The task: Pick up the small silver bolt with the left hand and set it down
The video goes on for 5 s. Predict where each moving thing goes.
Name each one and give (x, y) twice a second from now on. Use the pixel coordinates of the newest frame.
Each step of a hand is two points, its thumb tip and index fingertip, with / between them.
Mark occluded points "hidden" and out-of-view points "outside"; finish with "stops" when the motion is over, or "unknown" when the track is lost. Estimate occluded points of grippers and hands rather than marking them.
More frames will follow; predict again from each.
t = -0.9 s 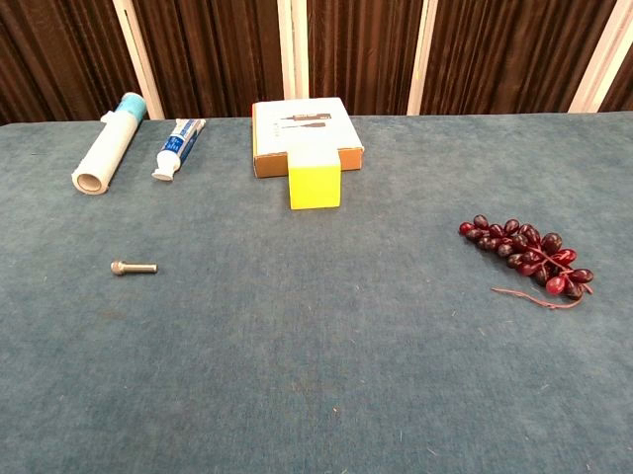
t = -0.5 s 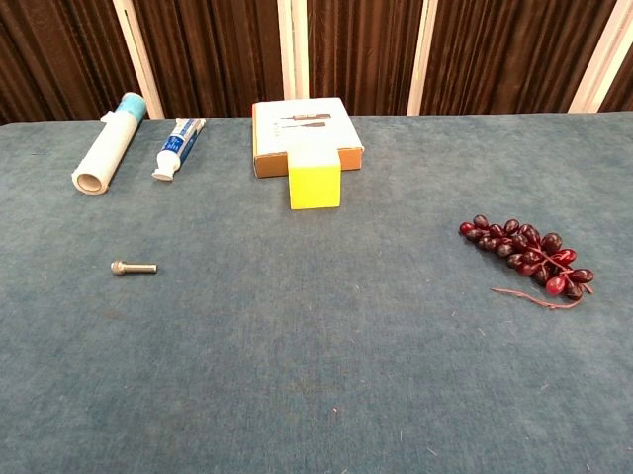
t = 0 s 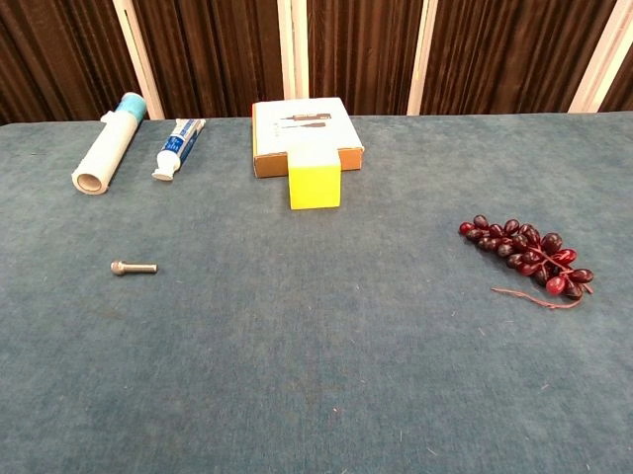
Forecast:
left five-fingered robot hand: outside outside (5, 220)/(51, 161) (97, 245)/(122, 205) (123, 269)/(140, 233) (142, 279)/(154, 252) (149, 282)/(159, 260) (149, 283)/(155, 264) (145, 283)/(149, 267) stops

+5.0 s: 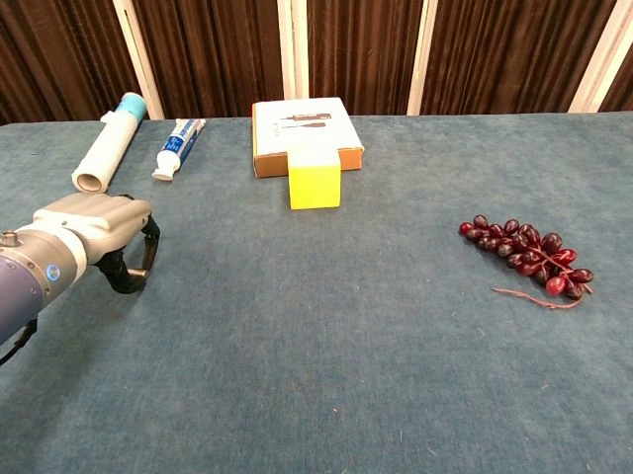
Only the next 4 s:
small silver bolt: (127, 271) (133, 262) (152, 250) (162, 233) (158, 233) (150, 259) (138, 267) (132, 267) (131, 267)
left five-fingered robot hand: (143, 280)/(145, 270) (148, 265)/(150, 255) (161, 248)/(163, 239) (165, 226)/(167, 217) (156, 224)/(158, 215) (149, 251)/(152, 242) (137, 259)/(140, 250) (120, 254)/(145, 222) (75, 227)/(109, 168)

